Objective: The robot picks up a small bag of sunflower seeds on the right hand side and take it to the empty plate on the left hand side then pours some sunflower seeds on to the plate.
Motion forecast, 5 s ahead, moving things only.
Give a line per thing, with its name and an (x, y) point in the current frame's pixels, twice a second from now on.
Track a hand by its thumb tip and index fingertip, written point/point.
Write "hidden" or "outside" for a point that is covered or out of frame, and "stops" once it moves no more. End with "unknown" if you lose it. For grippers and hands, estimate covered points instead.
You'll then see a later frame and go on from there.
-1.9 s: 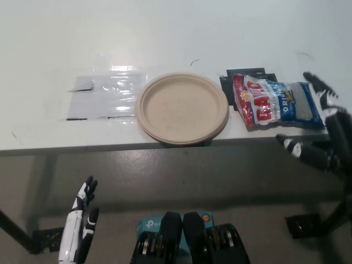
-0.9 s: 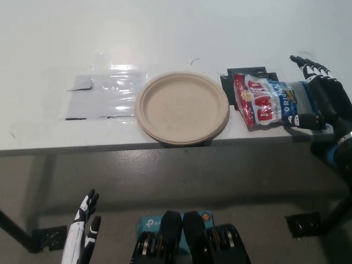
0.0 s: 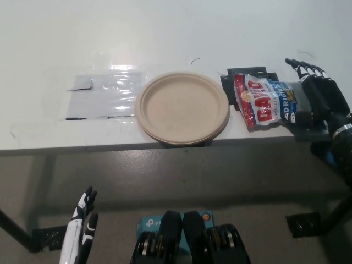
red, white and blue sunflower seed bag: (277, 103) (277, 103) (277, 103) (277, 103) (277, 103) (277, 103) (277, 103) (277, 103) (278, 101) (275, 96) (273, 93)
left robot hand: (95, 215)/(90, 188) (93, 218)/(89, 191) (92, 218)/(88, 191) (90, 217)/(86, 190) (89, 217)/(86, 190) (88, 218)/(84, 191) (86, 219)/(83, 192) (85, 220)/(83, 193) (83, 220)/(80, 193) stops
right robot hand: (279, 118)/(286, 60) (282, 125)/(282, 62) (285, 131)/(284, 69) (279, 127)/(278, 68) (274, 131)/(269, 73) (276, 133)/(269, 77) (278, 131)/(272, 75) (280, 127)/(274, 69) (279, 124)/(277, 69) (271, 115)/(274, 75) (265, 106)/(269, 78)

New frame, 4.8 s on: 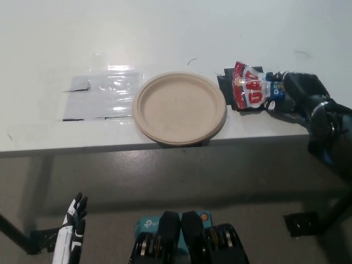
red, white and blue sunflower seed bag: (272, 94) (274, 92) (270, 93) (257, 94) (245, 98) (242, 99) (245, 99) (247, 104) (251, 99) (251, 95) (259, 89)
left robot hand: (83, 220)/(80, 193) (80, 220)/(78, 193) (80, 220)/(78, 193) (81, 220)/(79, 193) (81, 219)/(79, 192) (82, 215)/(80, 187) (84, 213)/(82, 184) (86, 207)/(85, 177) (87, 207)/(86, 178) (87, 211)/(86, 181) (87, 213)/(86, 185)
right robot hand: (266, 107)/(269, 79) (263, 106)/(269, 78) (259, 105)/(267, 76) (244, 103)/(252, 69) (230, 105)/(240, 75) (227, 105)/(230, 76) (229, 104)/(221, 79) (234, 103)/(223, 90) (234, 99)/(223, 88) (242, 96)/(235, 77) (253, 90)/(250, 71)

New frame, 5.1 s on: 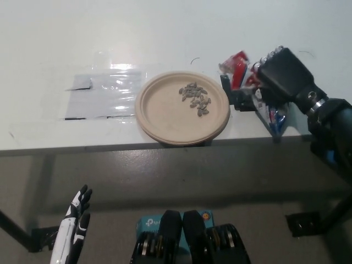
red, white and blue sunflower seed bag: (261, 88) (267, 84) (263, 87) (259, 92) stops
left robot hand: (87, 214)/(86, 185) (88, 215)/(86, 186) (88, 217)/(87, 188) (89, 220)/(87, 191) (89, 221)/(88, 192) (90, 220)/(88, 191) (91, 212)/(89, 182) (93, 196)/(92, 167) (96, 178)/(96, 150) (93, 181)/(96, 156) (94, 190)/(97, 166)
right robot hand: (256, 89)/(254, 70) (261, 83)/(263, 62) (249, 88)/(249, 60) (229, 96)/(228, 53) (222, 98)/(227, 48) (207, 106)/(209, 48) (203, 130)/(206, 63) (218, 155)/(233, 90) (238, 184)/(270, 130) (235, 203)/(262, 150) (233, 213)/(260, 160)

